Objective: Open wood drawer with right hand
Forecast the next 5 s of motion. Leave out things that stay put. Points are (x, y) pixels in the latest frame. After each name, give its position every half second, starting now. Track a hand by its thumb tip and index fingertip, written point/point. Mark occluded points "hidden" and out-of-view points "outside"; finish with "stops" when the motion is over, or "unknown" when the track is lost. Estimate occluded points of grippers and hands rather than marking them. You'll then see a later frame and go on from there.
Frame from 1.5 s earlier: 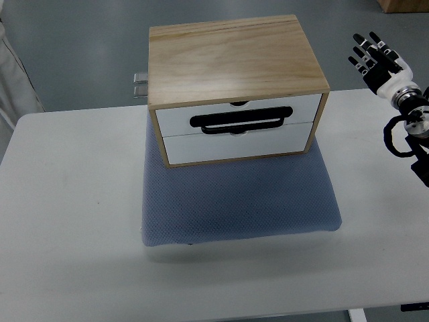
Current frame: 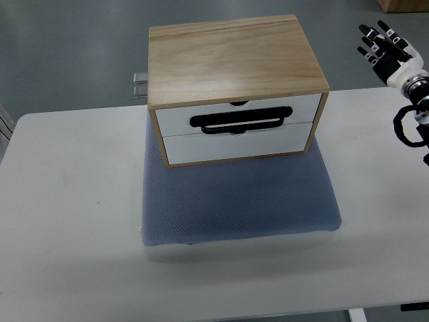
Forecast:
black and white robot hand: (375, 40)/(379, 22) outside outside (329, 50)/(279, 0) (293, 88)/(237, 46) (280, 121)/(226, 79) (269, 144)/(220, 109) (261, 153)/(215, 121) (262, 152)/(219, 118) (264, 156)/(223, 121) (263, 159)/(223, 125)

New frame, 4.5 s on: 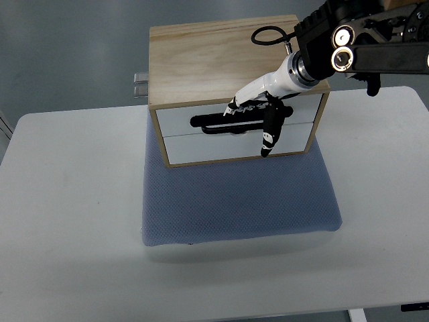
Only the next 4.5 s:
white wooden drawer with black handle: (239, 115) (239, 115) (240, 118) (241, 121) (242, 126) (243, 129) stops
black and white robot hand: (264, 156)/(223, 121) (263, 159)/(223, 125) (266, 163)/(225, 130) (270, 167)/(227, 135) (277, 176)/(230, 146) (282, 181)/(232, 154) (281, 179)/(229, 151) (267, 140)/(219, 107) (261, 34)/(251, 2) outside

